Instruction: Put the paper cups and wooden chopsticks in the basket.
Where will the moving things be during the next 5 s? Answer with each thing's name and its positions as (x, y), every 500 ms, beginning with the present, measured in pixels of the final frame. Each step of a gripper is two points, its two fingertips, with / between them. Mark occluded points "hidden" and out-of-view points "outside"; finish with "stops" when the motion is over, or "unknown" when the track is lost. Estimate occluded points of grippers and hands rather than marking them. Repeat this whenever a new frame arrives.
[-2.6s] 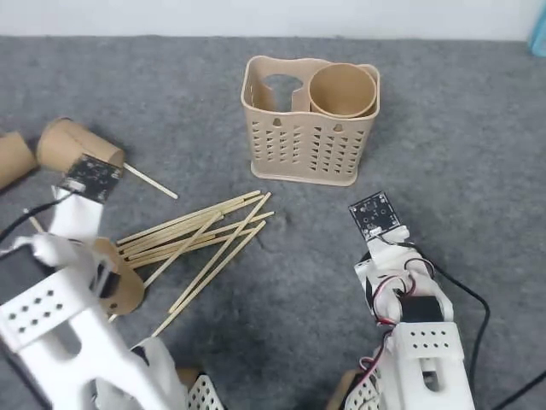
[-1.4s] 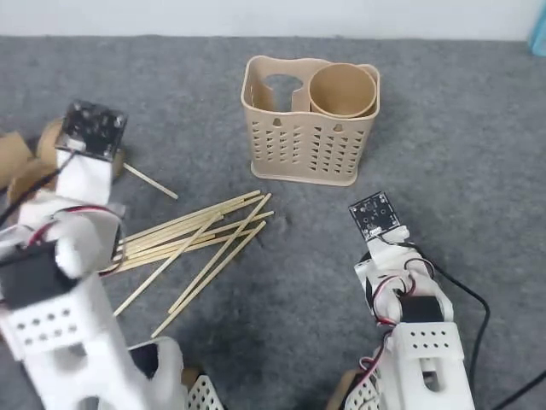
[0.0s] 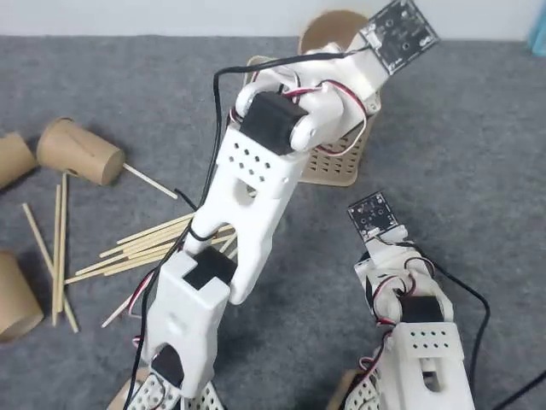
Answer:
brown paper cup: (334, 53) (333, 67) hidden (343, 92) stops
left gripper: (340, 75)/(350, 84) (337, 86)/(358, 98) (330, 83)/(391, 100) (313, 79)/(356, 80) (310, 82)/(353, 85) (307, 87)/(349, 88) (304, 93)/(346, 90) (301, 99)/(343, 92) (232, 99)/(277, 82) (118, 97)/(170, 66) (49, 96)/(106, 56)

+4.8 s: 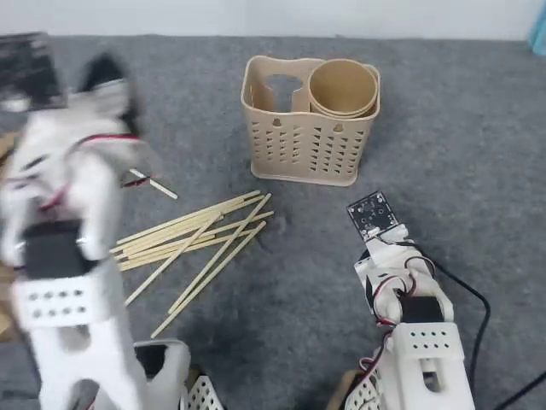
left gripper: (49, 96)/(106, 56) outside outside outside outside outside outside outside outside outside (2, 265)/(12, 261)

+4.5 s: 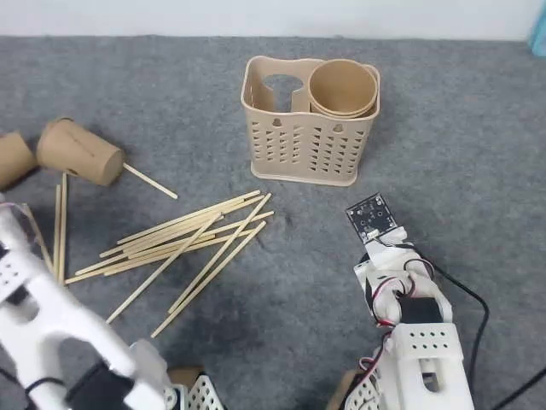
brown paper cup: hidden hidden hidden hidden hidden (81, 147) (219, 69) (299, 41) (327, 56) (340, 77) (344, 89)
left gripper: outside (2, 265)/(12, 261) (9, 269)/(20, 266) (2, 272)/(12, 268) (2, 231)/(14, 227) (96, 162)/(109, 162) (233, 84)/(246, 87) (312, 56)/(324, 61) (336, 74)/(348, 82) (341, 85)/(371, 93) (329, 85)/(380, 93)

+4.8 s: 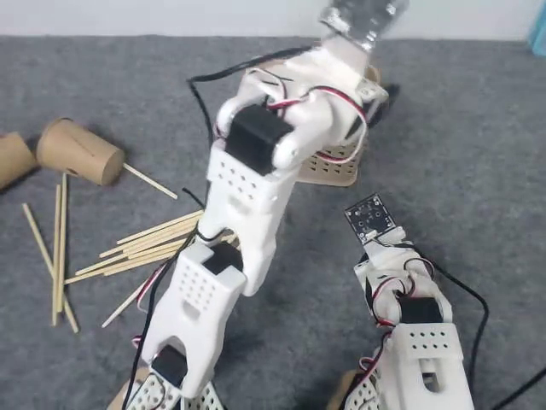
brown paper cup: (79, 151) (79, 151) (79, 151) (79, 151) hidden (79, 151) (79, 151) (93, 171) (100, 190) (86, 204) (71, 218)
wooden chopstick: (171, 227) (171, 227) (171, 227) (171, 227) (171, 227) (171, 227) (171, 227) (171, 227) (172, 229) (174, 235) (177, 242)
wooden chopstick: (150, 245) (150, 245) (150, 245) (150, 245) (150, 245) (150, 245) (150, 245) (150, 245) (151, 247) (153, 255) (156, 263)
wooden chopstick: (141, 259) (141, 259) (141, 259) (141, 259) (141, 259) (141, 259) (141, 259) (141, 259) (141, 260) (143, 267) (145, 275)
left gripper: (337, 79)/(396, 89) (317, 94)/(356, 100) (311, 104)/(340, 108) (295, 88)/(328, 82) (101, 43)/(150, 12) (9, 124)/(41, 104) (15, 145)/(44, 124) (35, 157)/(64, 140) (52, 169)/(81, 157) (56, 181)/(83, 173) (60, 193)/(86, 188)

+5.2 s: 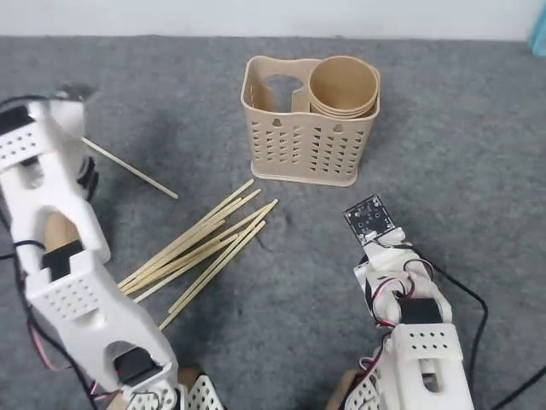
brown paper cup: (66, 224) (65, 215) (65, 206) (64, 196) hidden (83, 219) (83, 224) (90, 225) (85, 205) (92, 152) (158, 75)
left gripper: (61, 198)/(87, 195) (69, 202)/(92, 200) (76, 206)/(96, 206) (84, 209)/(101, 212) (104, 214)/(133, 203) (102, 220)/(130, 217) (101, 226)/(127, 226) (102, 224)/(119, 224) (99, 208)/(112, 209) (112, 169)/(125, 170) (177, 94)/(190, 97)

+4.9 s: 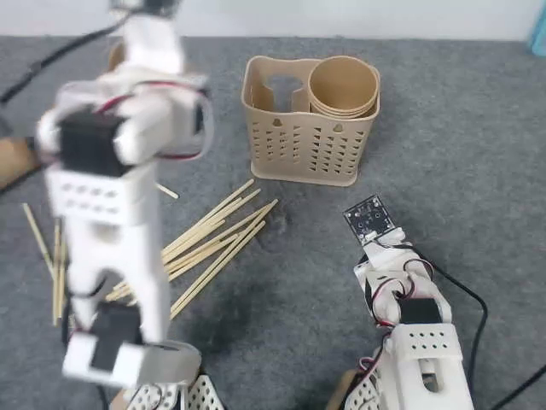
brown paper cup: (144, 77) (213, 70) (283, 62) (328, 63) (337, 74) (344, 83) stops
brown paper cup: (9, 161) (9, 161) (9, 161) (9, 161) (9, 161) (9, 161) hidden hidden (9, 161) (6, 156) (9, 142)
left gripper: (164, 96)/(177, 97) (229, 90)/(242, 94) (295, 84)/(307, 90) (330, 77)/(348, 84) (318, 69)/(355, 73) (260, 62)/(311, 58) (64, 56)/(115, 30) outside outside outside outside

